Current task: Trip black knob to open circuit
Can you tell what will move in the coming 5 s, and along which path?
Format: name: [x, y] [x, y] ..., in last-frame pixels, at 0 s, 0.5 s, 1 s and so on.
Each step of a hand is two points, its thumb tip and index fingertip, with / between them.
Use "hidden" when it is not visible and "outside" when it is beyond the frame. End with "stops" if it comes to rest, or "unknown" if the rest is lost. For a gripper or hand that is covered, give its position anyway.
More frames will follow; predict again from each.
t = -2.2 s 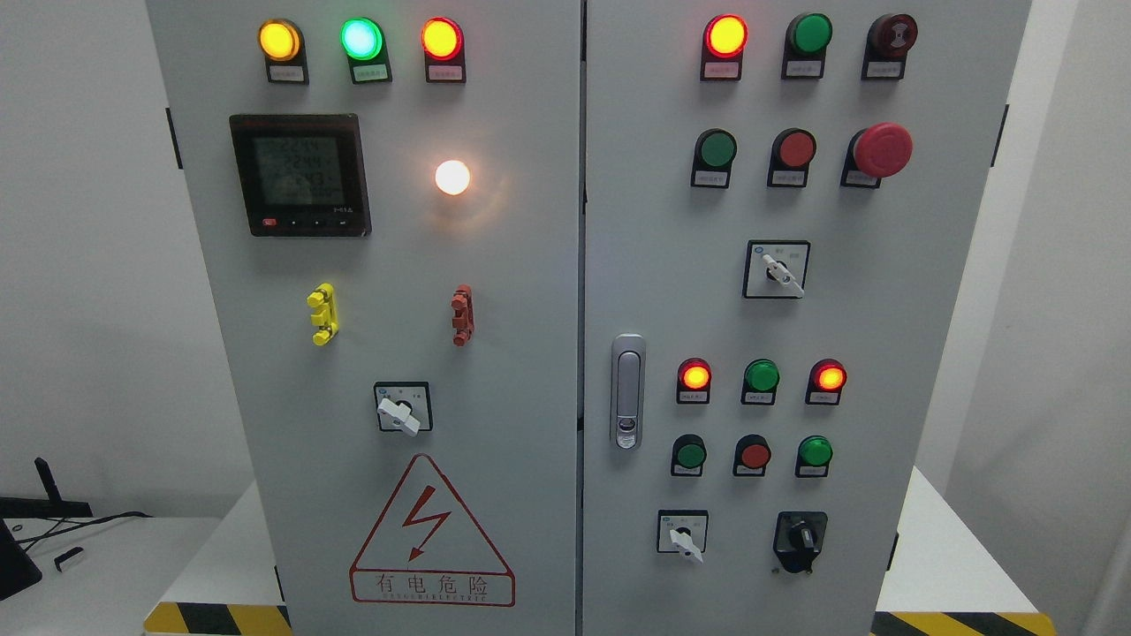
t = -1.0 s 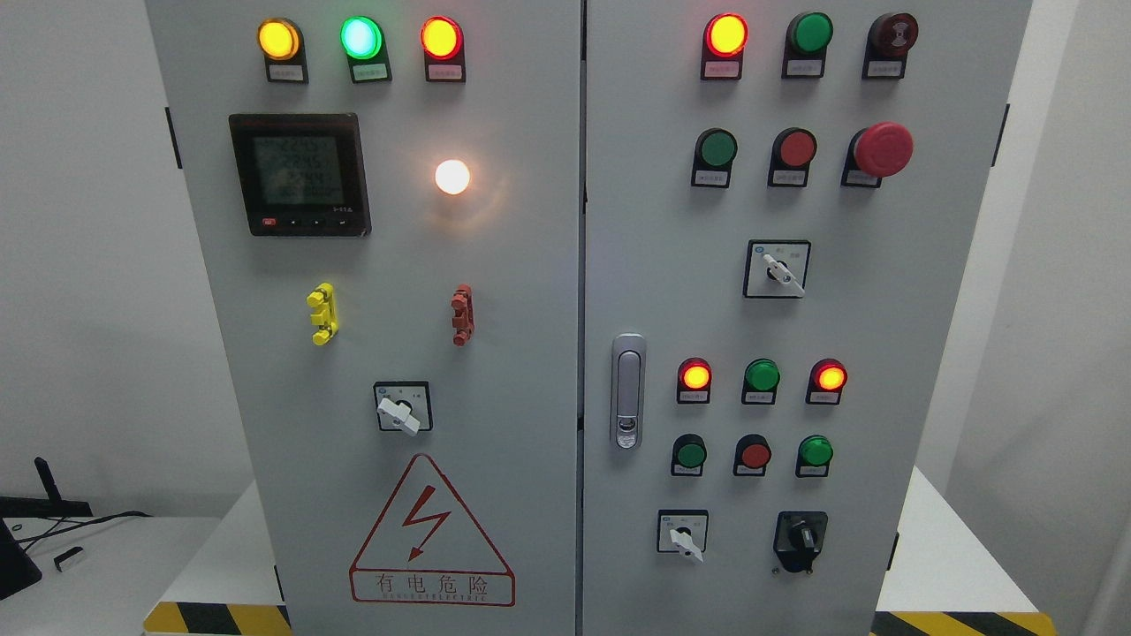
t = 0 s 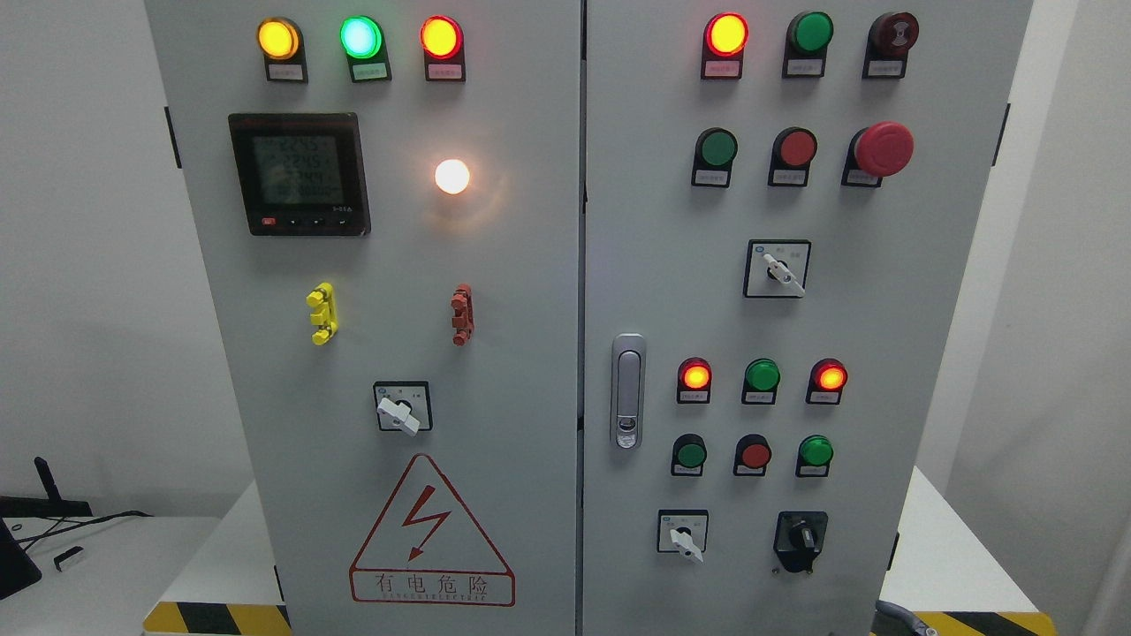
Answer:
right robot hand: [831, 634]/[877, 604] [821, 622]/[863, 598] [816, 607]/[855, 584] [813, 599]/[851, 580] [810, 591]/[846, 574] [807, 582]/[840, 567] [804, 573]/[834, 560] [800, 568]/[827, 554] [791, 566]/[816, 552] stops

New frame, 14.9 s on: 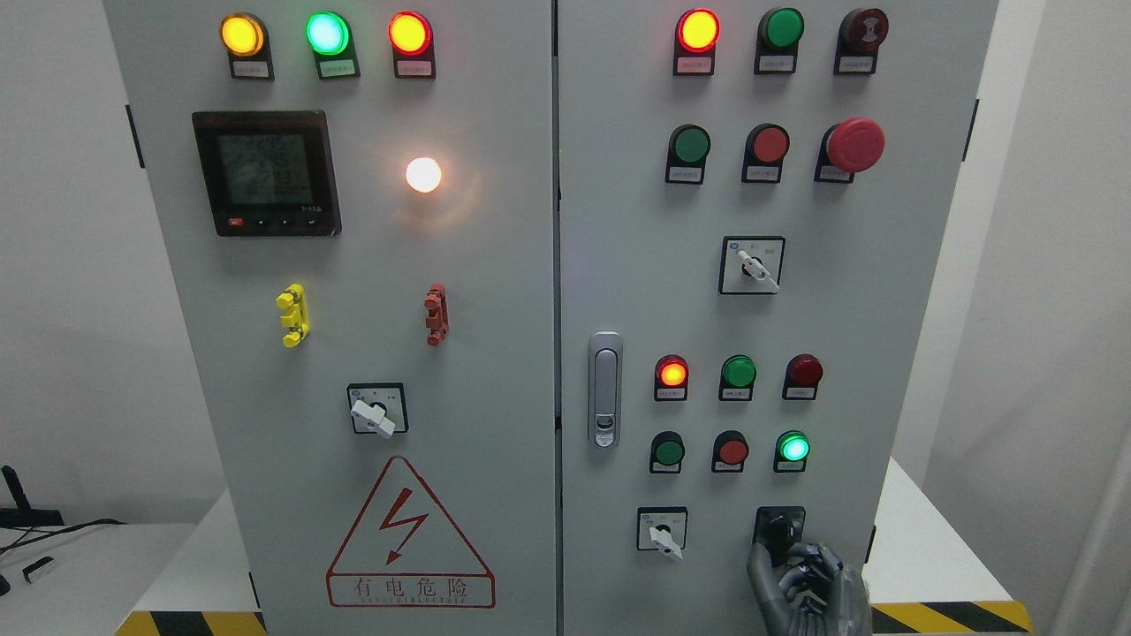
right robot hand: [758, 544]/[788, 548] [760, 544]/[788, 548] [763, 544]/[791, 548] [765, 546]/[792, 548] [768, 546]/[793, 549] [772, 546]/[797, 549] [774, 548]/[799, 549] [776, 548]/[801, 548] [777, 550]/[802, 549] [778, 555]/[804, 551] [785, 570]/[810, 559]

